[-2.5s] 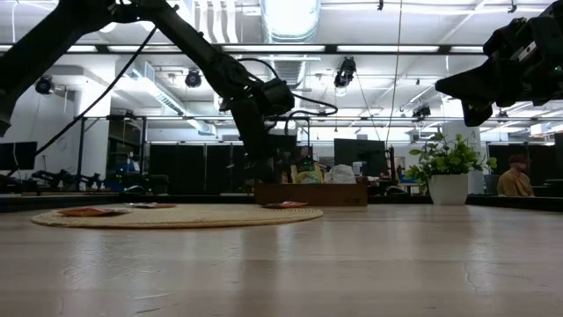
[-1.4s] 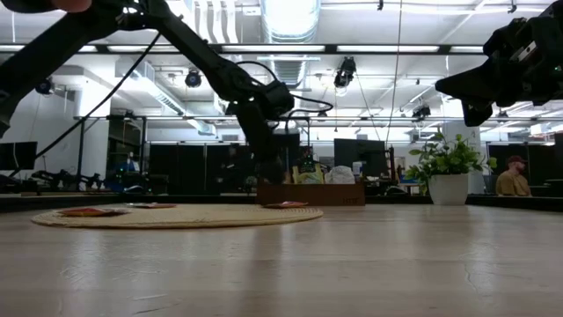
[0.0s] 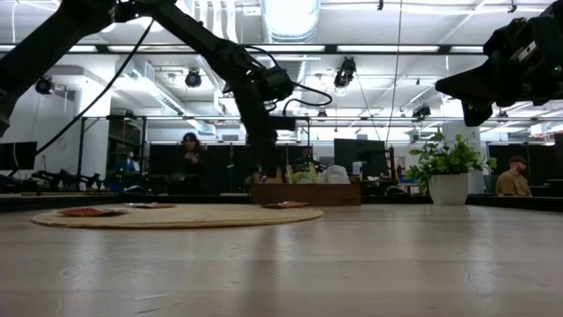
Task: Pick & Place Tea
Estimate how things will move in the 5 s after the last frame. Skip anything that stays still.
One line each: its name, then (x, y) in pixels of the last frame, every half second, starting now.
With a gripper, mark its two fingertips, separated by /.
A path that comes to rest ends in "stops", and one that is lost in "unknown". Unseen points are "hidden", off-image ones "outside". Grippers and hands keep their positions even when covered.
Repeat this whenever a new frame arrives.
robot's left gripper: (277, 167)/(276, 174) (272, 178)/(271, 188) (282, 167)/(282, 177) (276, 168)/(275, 178) (274, 162)/(273, 172) (273, 170)/(273, 180) (271, 177)/(273, 189) (270, 173)/(271, 183) (268, 142)/(272, 150) (254, 112)/(257, 116) (222, 97)/(223, 96)

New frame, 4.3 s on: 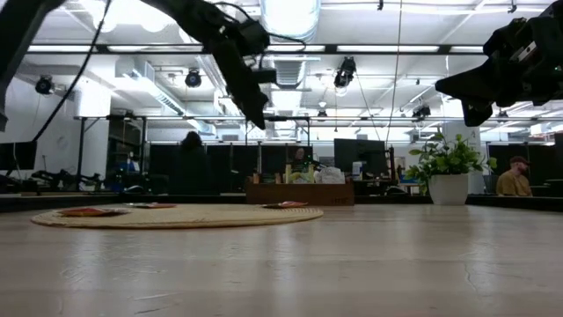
orange tea packet: (92, 212) (92, 212) (92, 212) (92, 212) (92, 212) (92, 212) (98, 211) (102, 208) (182, 150) (231, 139) (249, 157)
robot's left gripper: (261, 120)/(265, 126) (236, 103)/(239, 104) (197, 92)/(193, 87) (128, 144)/(111, 142) (115, 171)/(96, 170) (107, 205)/(88, 209) (113, 211)/(94, 215) (109, 203)/(108, 204) (191, 144)/(190, 144) (241, 136)/(241, 136) (267, 157)/(267, 157)

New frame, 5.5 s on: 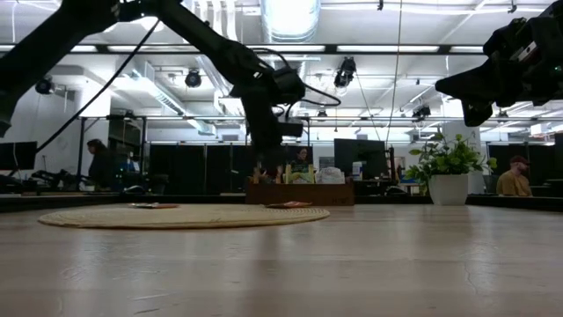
orange tea packet: (267, 174) (267, 178) (267, 179) (266, 181) (265, 185) (263, 186) stops
robot's left gripper: (277, 172)/(277, 173) (274, 175)/(274, 175) (274, 174)/(275, 179) (269, 164)/(270, 175) (268, 180)/(269, 191) (271, 171)/(273, 183) (267, 170)/(268, 181) (268, 157)/(270, 164) (247, 119)/(257, 119) (198, 131)/(211, 133) (157, 177)/(169, 182)

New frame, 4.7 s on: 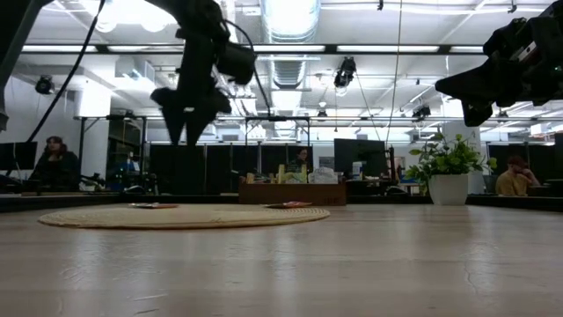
orange tea packet: (154, 206) (154, 206) (154, 206) (154, 206) (150, 206) (148, 204) (153, 198) (190, 173) (228, 155) (252, 154) (259, 167)
robot's left gripper: (180, 147)/(192, 150) (156, 194)/(168, 198) (166, 195)/(180, 199) (165, 194)/(178, 199) (161, 199)/(175, 203) (157, 206)/(167, 209) (163, 205)/(163, 206) (203, 171)/(203, 172) (244, 140)/(244, 141) (261, 151)/(261, 151) (266, 166)/(266, 167)

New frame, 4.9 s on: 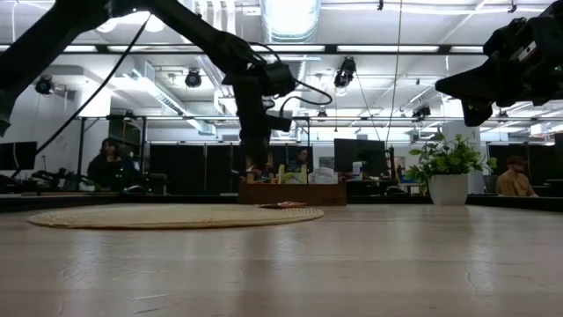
orange tea packet: (259, 166) (259, 171) (261, 171) (260, 179) stops
robot's left gripper: (265, 165)/(265, 165) (266, 167)/(266, 168) (268, 166)/(268, 168) (263, 163)/(263, 171) (266, 168)/(265, 178) (263, 174)/(263, 185) (268, 156)/(270, 166) (272, 131)/(280, 136) (277, 147)/(291, 146) (276, 174)/(291, 172) (283, 189)/(298, 188)

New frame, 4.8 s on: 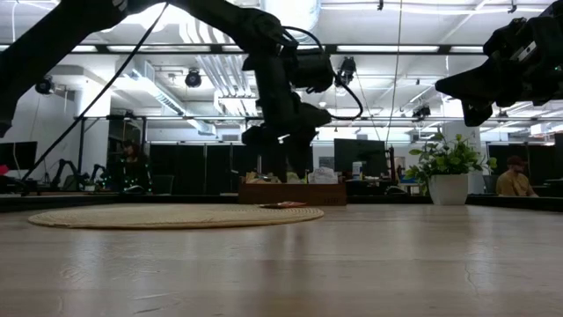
orange tea packet: (282, 205) (278, 205) (279, 202) (283, 159) (267, 161) (259, 177) (259, 180) (258, 180) stops
robot's left gripper: (286, 178)/(301, 175) (280, 204)/(294, 204) (285, 201)/(286, 201) (286, 149)/(286, 150) (265, 159)/(265, 159) (259, 176)/(259, 177) (263, 174)/(262, 182) (260, 160)/(259, 171) (261, 170)/(260, 180) (256, 170)/(254, 182) (266, 160)/(267, 170)

